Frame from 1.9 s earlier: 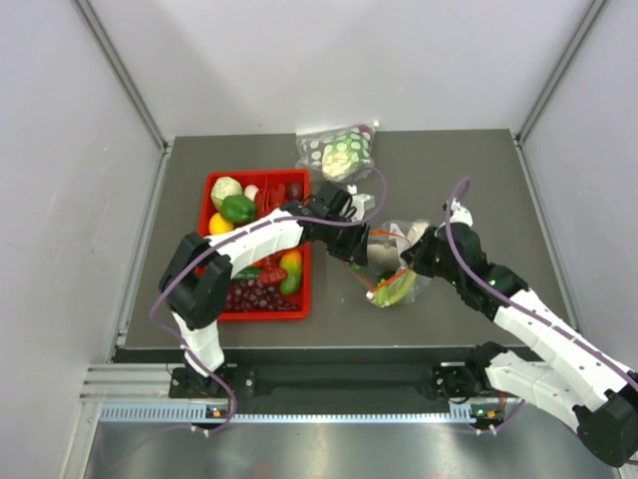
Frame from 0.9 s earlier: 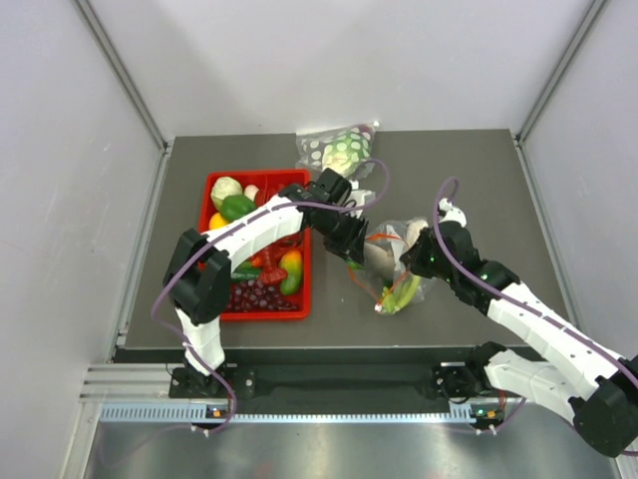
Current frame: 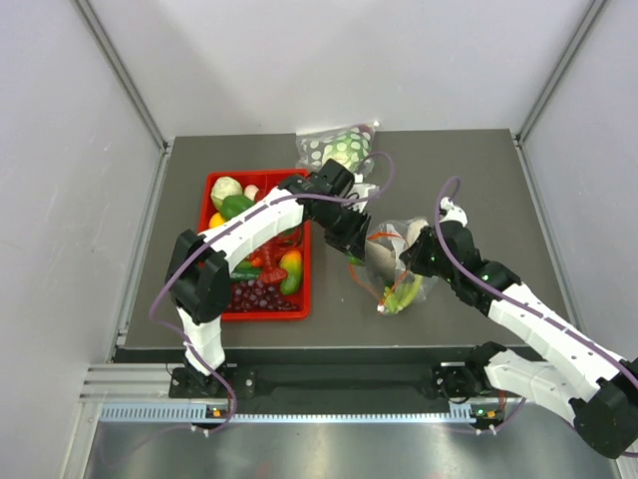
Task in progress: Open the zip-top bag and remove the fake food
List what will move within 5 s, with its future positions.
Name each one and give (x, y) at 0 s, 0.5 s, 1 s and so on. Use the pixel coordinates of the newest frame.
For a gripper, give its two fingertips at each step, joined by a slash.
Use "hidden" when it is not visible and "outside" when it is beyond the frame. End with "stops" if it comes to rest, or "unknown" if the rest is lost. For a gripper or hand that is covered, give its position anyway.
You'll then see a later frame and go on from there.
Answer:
thick green chili pepper: (368, 261) (364, 248) (361, 247) (352, 251) (336, 254) (327, 239) (305, 220) (261, 225) (233, 239) (239, 252) (241, 255)
robot's left gripper: (355, 257)/(363, 260) (353, 242)/(362, 246) (366, 239)/(375, 242) (345, 242)/(355, 246) (322, 253)/(332, 258) (311, 237)/(321, 242) (295, 221)/(306, 226) (227, 234)/(239, 232) (223, 254)/(234, 250) (208, 256)/(242, 246) (251, 224)/(288, 224)
robot's right gripper: (402, 255)/(402, 255) (401, 255)/(401, 255) (404, 252)/(404, 252) (404, 250)/(404, 250) (405, 245)/(405, 245) (406, 242)/(406, 242) (407, 242)/(407, 242) (407, 242)/(407, 242) stops

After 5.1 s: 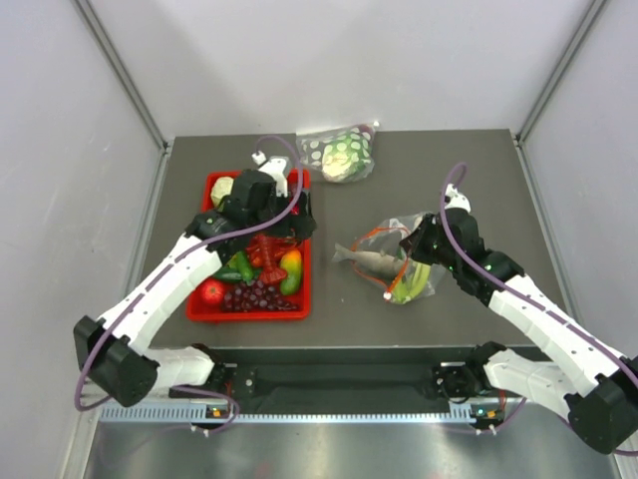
clear zip-top bag with orange seal: (401, 256) (401, 256) (401, 256) (401, 256) (401, 257) (396, 257) (384, 256) stops
gray toy fish: (374, 261) (374, 261) (374, 262) (374, 262) (373, 262) (368, 259) (358, 252) (362, 264) (363, 268) stops
toy celery stalk: (419, 260) (419, 260) (419, 260) (419, 260) (419, 261) (413, 261) (400, 260) stops
dark green chili pepper: (403, 255) (403, 255) (403, 255) (403, 255) (403, 255) (397, 256) (384, 257) (388, 259) stops
robot's left gripper: (280, 221)/(314, 225) (322, 244)/(349, 245) (339, 258)/(364, 261) (344, 265)/(362, 266) (352, 262)/(357, 262) (350, 259)/(351, 259) (339, 251)/(340, 251) (341, 254)/(347, 255) (328, 265)/(340, 267) (332, 274)/(345, 277) (339, 279)/(339, 279)

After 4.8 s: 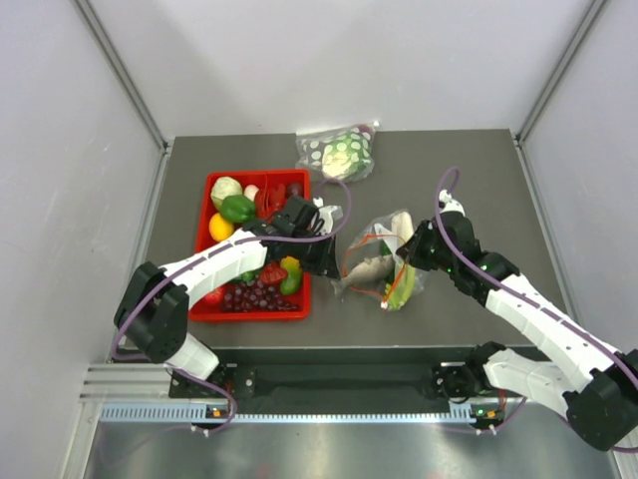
gray toy fish: (366, 271) (363, 269) (359, 267) (327, 236) (272, 202) (237, 223) (227, 243) (224, 257) stops
robot's left gripper: (339, 278)/(340, 278) (342, 272)/(342, 272) (351, 258)/(351, 258) (341, 224)/(341, 224) (267, 186)/(267, 186) (229, 207)/(229, 207) (230, 237)/(230, 237) (212, 261)/(242, 251) (229, 250)/(257, 242) (330, 248)/(353, 255) (368, 269)/(385, 278)

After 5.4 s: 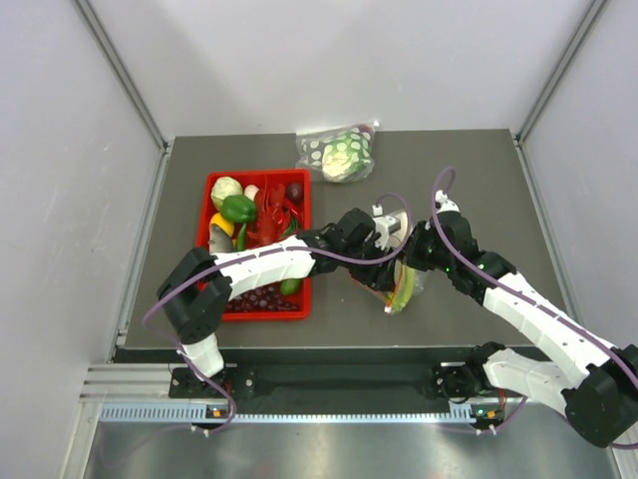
clear zip-top bag with orange seal: (390, 260) (391, 260) (390, 253) (391, 248) (391, 246) (392, 245) (397, 244) (400, 250) (403, 252) (403, 257) (403, 259)
toy celery stalk: (403, 262) (405, 263) (401, 259) (396, 256) (395, 255) (397, 253) (397, 252) (388, 243) (385, 242) (371, 261) (358, 276)
dark green chili pepper: hidden hidden (384, 254) (388, 251) (389, 250) (391, 248) (397, 243) (388, 234) (380, 237) (372, 257) (365, 269)
robot's left gripper: (379, 280)/(395, 289) (387, 290)/(399, 298) (382, 287)/(382, 287) (362, 273)/(362, 273) (363, 273)/(363, 273) (364, 271)/(364, 271) (341, 254)/(341, 254) (342, 231)/(342, 231) (347, 227)/(347, 227) (335, 253)/(335, 253) (332, 268)/(332, 268)
robot's right gripper: (395, 252)/(395, 252) (399, 254)/(399, 254) (403, 255)/(403, 255) (400, 264)/(423, 273) (396, 273)/(415, 282) (401, 274)/(401, 274) (416, 271)/(416, 271) (426, 280)/(426, 280) (431, 278)/(431, 278) (436, 277)/(436, 277) (439, 271)/(439, 271)

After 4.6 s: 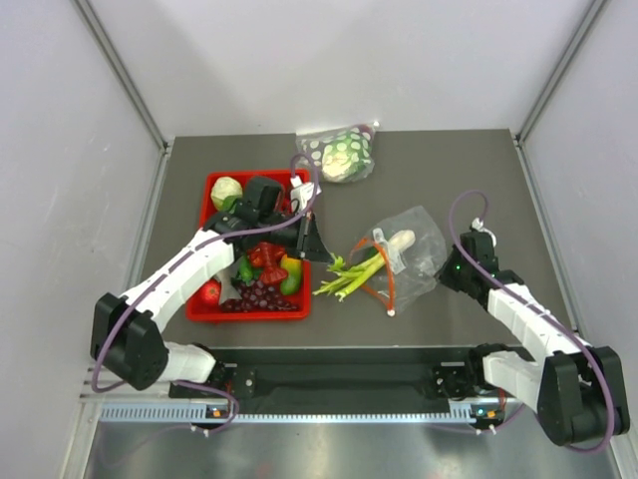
toy celery stalk: (366, 268) (355, 280) (352, 280) (351, 280) (351, 278) (353, 278) (368, 289) (384, 303) (381, 309) (378, 314) (379, 314)
dark green chili pepper: (369, 263) (364, 271) (359, 281) (357, 285) (357, 285) (357, 285) (359, 285) (362, 285) (364, 287) stops
robot's left gripper: (333, 260)/(333, 260) (333, 267)/(333, 267) (337, 259)/(337, 259) (342, 254)/(342, 254) (347, 245)/(347, 245) (348, 245)/(348, 245) (364, 264)/(364, 264) (391, 287)/(391, 288) (372, 281)/(382, 288) (349, 284)/(365, 294) (350, 293)/(366, 304)
robot's right gripper: (437, 275)/(437, 275) (439, 271)/(439, 271) (433, 264)/(442, 268) (414, 245)/(439, 247) (372, 268)/(397, 260) (380, 270)/(393, 266) (383, 265)/(383, 265) (385, 256)/(385, 256) (386, 260)/(386, 260) stops

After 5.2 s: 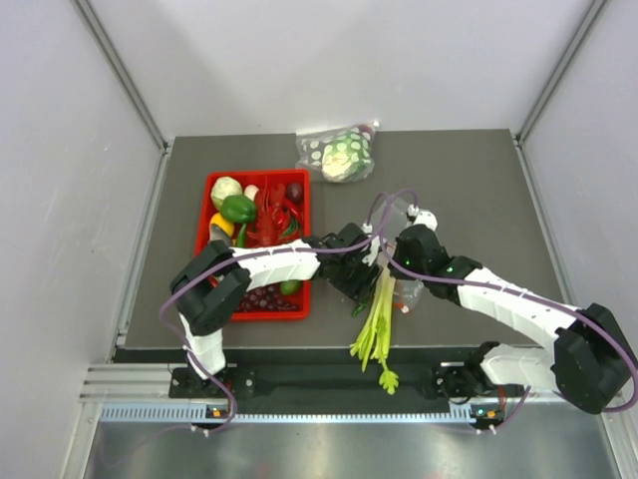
clear zip-top bag with orange seal: (399, 253) (399, 253) (398, 253) (397, 251) (397, 250) (397, 250) (397, 250) (399, 248) (402, 247) (412, 253) (411, 253)
dark green chili pepper: (367, 290) (364, 286) (353, 292) (298, 273) (293, 273) (296, 279) stops
robot's left gripper: (352, 292)/(368, 303) (357, 299)/(361, 302) (344, 307)/(348, 311) (288, 283)/(293, 284) (288, 287)/(293, 288) (279, 286)/(297, 289) (269, 256)/(299, 262) (348, 267)/(373, 283) (366, 286)/(390, 304) (373, 290)/(397, 308) (380, 299)/(393, 306)
robot's right gripper: (389, 263)/(389, 263) (392, 263)/(392, 263) (401, 257)/(401, 257) (402, 254)/(402, 254) (402, 253)/(402, 253) (402, 253)/(402, 253) (401, 254)/(401, 254) (398, 249)/(398, 249) (402, 251)/(402, 251) (414, 260)/(414, 260) (408, 261)/(408, 261)

